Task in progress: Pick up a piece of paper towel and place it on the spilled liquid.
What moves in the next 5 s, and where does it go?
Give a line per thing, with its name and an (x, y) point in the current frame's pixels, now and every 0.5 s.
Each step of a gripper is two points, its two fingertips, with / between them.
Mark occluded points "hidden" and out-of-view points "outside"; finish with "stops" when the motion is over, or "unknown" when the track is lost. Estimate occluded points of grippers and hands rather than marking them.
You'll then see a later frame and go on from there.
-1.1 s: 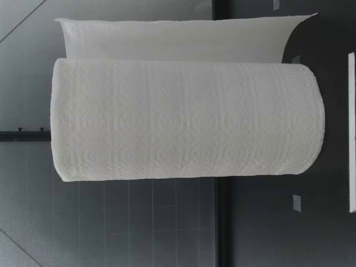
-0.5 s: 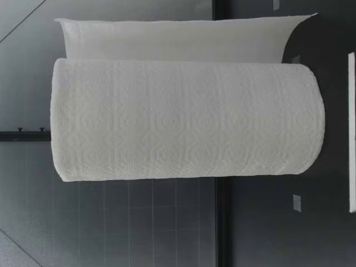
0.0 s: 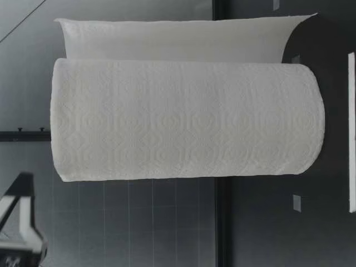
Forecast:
white paper towel sheet: (178, 45) (178, 45) (178, 46) (178, 46) (178, 46) (177, 43) (180, 35) (222, 24) (247, 13) (242, 3) (226, 7)
left gripper: (29, 174)/(24, 173) (41, 161)/(36, 160) (52, 156)/(47, 155) (59, 153)/(54, 151) (59, 153)/(54, 151) (59, 153)/(54, 151) (60, 152)/(55, 151) (61, 152)/(56, 150) stops
right gripper: outside outside outside (122, 34)/(116, 30) (113, 47)/(116, 33) (108, 40)/(112, 31) (117, 20)/(119, 17) outside outside outside outside

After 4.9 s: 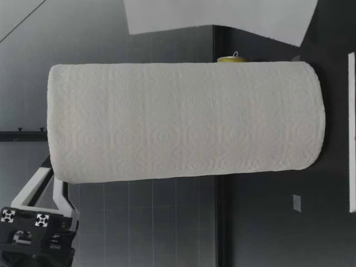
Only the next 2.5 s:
white paper towel sheet: (222, 6) (240, 11) (238, 19) (244, 18) (250, 16) (256, 14)
left gripper: (62, 152)/(56, 150) (63, 150)/(57, 147) (63, 151)/(57, 149) (50, 154)/(43, 152) (36, 156)/(30, 155) (23, 158)/(17, 157)
right gripper: outside (192, 1)/(101, 6) (210, 27)/(127, 42) (177, 33)/(120, 43) (143, 39)/(112, 44) (109, 45)/(104, 46)

